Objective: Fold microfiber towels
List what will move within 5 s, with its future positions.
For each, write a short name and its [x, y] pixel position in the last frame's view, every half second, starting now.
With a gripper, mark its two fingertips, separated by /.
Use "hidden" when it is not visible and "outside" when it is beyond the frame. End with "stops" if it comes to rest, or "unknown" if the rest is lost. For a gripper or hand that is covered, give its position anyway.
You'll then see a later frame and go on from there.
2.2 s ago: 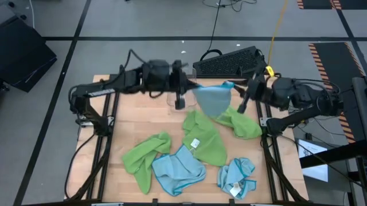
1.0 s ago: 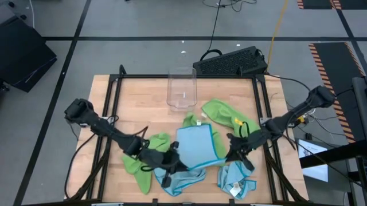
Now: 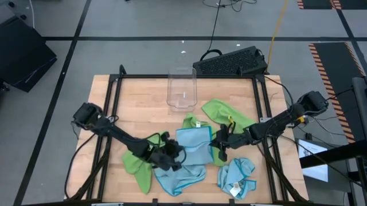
robot's left gripper: [184, 146]/[184, 147] [184, 139]/[184, 139] [184, 134]/[185, 135] [181, 128]/[184, 132] [178, 128]/[181, 132] [178, 128]/[183, 133] [182, 131]/[183, 133] [178, 128]/[178, 128] [175, 126]/[178, 128] [187, 141]/[190, 146] [188, 155]/[189, 161]
robot's right gripper: [208, 144]/[208, 144] [208, 135]/[208, 135] [208, 132]/[208, 132] [208, 128]/[211, 122] [210, 138]/[211, 131] [203, 148]/[203, 144] [200, 150]/[201, 148] [200, 152]/[200, 151] [201, 151]/[201, 150] [208, 155]/[208, 154] [210, 156]/[210, 155]

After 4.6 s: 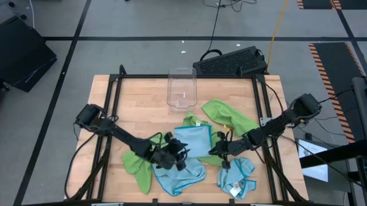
robot's left gripper: [188, 145]/[190, 149] [188, 158]/[189, 164] [194, 164]/[194, 171] [191, 152]/[193, 161] [187, 149]/[189, 157] [186, 152]/[186, 155] [187, 154]/[187, 155] [188, 152]/[188, 153] [188, 152]/[188, 153] [186, 153]/[186, 155] [174, 152]/[176, 158]
robot's right gripper: [208, 154]/[208, 153] [210, 156]/[210, 156] [212, 160]/[212, 158] [212, 160]/[211, 154] [211, 160]/[211, 155] [207, 162]/[206, 155] [207, 161]/[207, 154] [208, 160]/[207, 153] [208, 155]/[208, 150] [207, 152]/[207, 152] [205, 149]/[205, 149]

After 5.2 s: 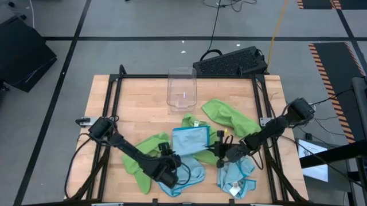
robot's left gripper: [175, 151]/[176, 157] [175, 152]/[176, 155] [175, 154]/[176, 159] [176, 150]/[177, 155] [177, 164]/[177, 164] [175, 151]/[175, 151] [175, 137]/[175, 137] [174, 135]/[174, 136] [174, 133]/[174, 135] [176, 131]/[178, 137] [181, 137]/[182, 140]
robot's right gripper: [205, 147]/[205, 147] [204, 145]/[204, 144] [204, 145]/[204, 145] [204, 145]/[204, 145] [207, 158]/[206, 158] [204, 155]/[204, 155] [204, 142]/[204, 142] [203, 138]/[204, 138] [203, 135]/[204, 130] [204, 137]/[206, 131] [200, 140]/[201, 137]

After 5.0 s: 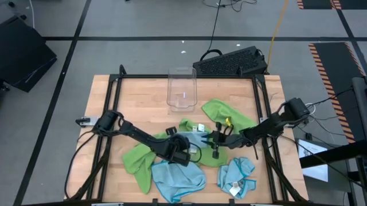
robot's left gripper: [181, 137]/[182, 140] [183, 139]/[183, 141] [186, 148]/[187, 153] [177, 144]/[178, 150] [176, 143]/[177, 150] [177, 142]/[177, 147] [177, 143]/[177, 144] [179, 141]/[179, 141] [181, 141]/[181, 142] stops
robot's right gripper: [200, 140]/[201, 137] [200, 137]/[200, 136] [203, 143]/[203, 142] [205, 151]/[205, 146] [202, 152]/[202, 145] [202, 153]/[202, 146] [201, 151]/[202, 145] [192, 150]/[193, 144] [187, 145]/[189, 137] [187, 145]/[190, 137] [185, 141]/[188, 132]

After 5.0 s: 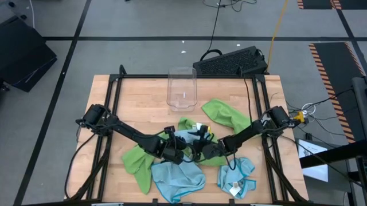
light blue microfiber towel: [188, 137] [188, 137] [190, 133] [195, 130] [203, 133] [211, 129] [212, 124] [213, 115] [212, 117] [211, 121] [209, 124]
robot's left gripper: [182, 140]/[182, 140] [183, 140]/[183, 141] [180, 142]/[181, 150] [175, 144]/[178, 153] [178, 137]/[182, 145] [200, 138]/[204, 149] [211, 131]/[213, 140] [210, 125]/[213, 133] [208, 114]/[213, 123] [212, 127]/[212, 127] [212, 135]/[212, 135]
robot's right gripper: [185, 141]/[188, 132] [188, 135]/[188, 135] [191, 128]/[191, 128] [199, 126]/[199, 125] [209, 127]/[209, 126] [216, 123]/[216, 122] [215, 119]/[215, 118] [217, 110]/[218, 110] [217, 111]/[217, 111] [214, 110]/[214, 109] [208, 116]/[209, 115]

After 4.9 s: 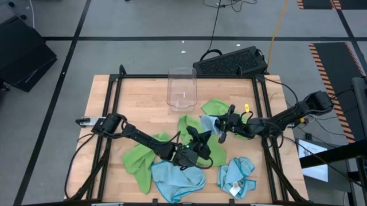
light blue microfiber towel: [210, 124] [205, 121] [205, 132] [207, 135] [209, 138] [207, 138] [204, 135] [201, 134] [202, 135] [203, 135] [205, 133]
robot's left gripper: [211, 134]/[211, 134] [213, 145]/[214, 148] [203, 150]/[206, 160] [205, 137]/[206, 150] [206, 135]/[206, 145] [202, 134]/[203, 136] [198, 131]/[198, 133] [199, 133]/[199, 135] [199, 135]/[199, 137] [196, 134]/[197, 140] [194, 133]/[195, 136]
robot's right gripper: [209, 115]/[209, 115] [208, 116]/[209, 115] [206, 128]/[206, 127] [208, 141]/[208, 141] [208, 140]/[208, 139] [209, 133]/[211, 124] [210, 139]/[212, 125] [202, 142]/[205, 125] [200, 138]/[201, 130] [201, 134]/[202, 132] [205, 134]/[205, 133]

